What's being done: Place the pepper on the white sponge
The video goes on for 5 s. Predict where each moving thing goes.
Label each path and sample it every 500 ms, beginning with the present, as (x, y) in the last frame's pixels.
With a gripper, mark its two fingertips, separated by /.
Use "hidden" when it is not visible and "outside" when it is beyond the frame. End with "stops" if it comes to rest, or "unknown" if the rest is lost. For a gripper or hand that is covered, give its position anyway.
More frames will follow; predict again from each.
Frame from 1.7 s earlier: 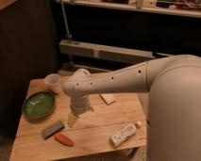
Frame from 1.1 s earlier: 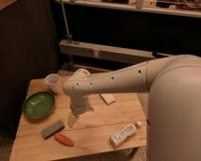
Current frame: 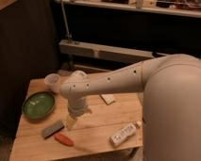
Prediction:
robot's right gripper: (70, 127)/(88, 112) (69, 129)/(86, 113) (51, 142)/(69, 123) (43, 145)/(61, 124) (43, 139)/(60, 118) (45, 139)/(62, 119) (47, 137)/(64, 119) (48, 134)/(66, 117) (49, 133)/(67, 116) (50, 131)/(68, 116) (50, 131)/(69, 116)

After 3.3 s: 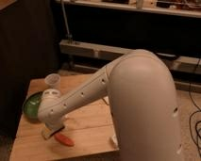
robot's right gripper: (46, 135)/(65, 117) (48, 134)/(67, 117) (49, 132)/(68, 116) (50, 131)/(69, 116) (49, 134)/(68, 118) (47, 142)/(66, 124) (48, 143)/(66, 126) (52, 139)/(63, 129) (57, 135)/(59, 133) stops

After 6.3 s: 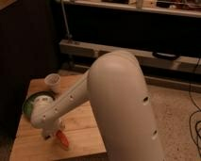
red pepper: (62, 139) (67, 135) (72, 130) (77, 126) (82, 122) (87, 118) (90, 118) (92, 123) (96, 119) (100, 109) (103, 100)
robot's right gripper: (56, 132)/(57, 130) (59, 122)/(60, 120) (69, 113)/(71, 112) (80, 104)/(81, 103) (85, 100)/(86, 99) (82, 107)/(84, 106) (85, 110)/(86, 109) (87, 113)/(88, 112) (89, 117)/(90, 116) (94, 104)/(95, 104) (97, 94)/(99, 93)

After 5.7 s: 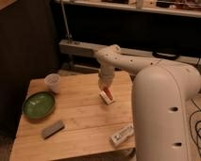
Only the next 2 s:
red pepper: (108, 93) (109, 92) (110, 93) (110, 95) (111, 99)
robot's right gripper: (103, 87)/(104, 87) (106, 86)/(107, 85) (101, 89)/(109, 85) (101, 92)/(115, 85) (102, 93)/(116, 87)

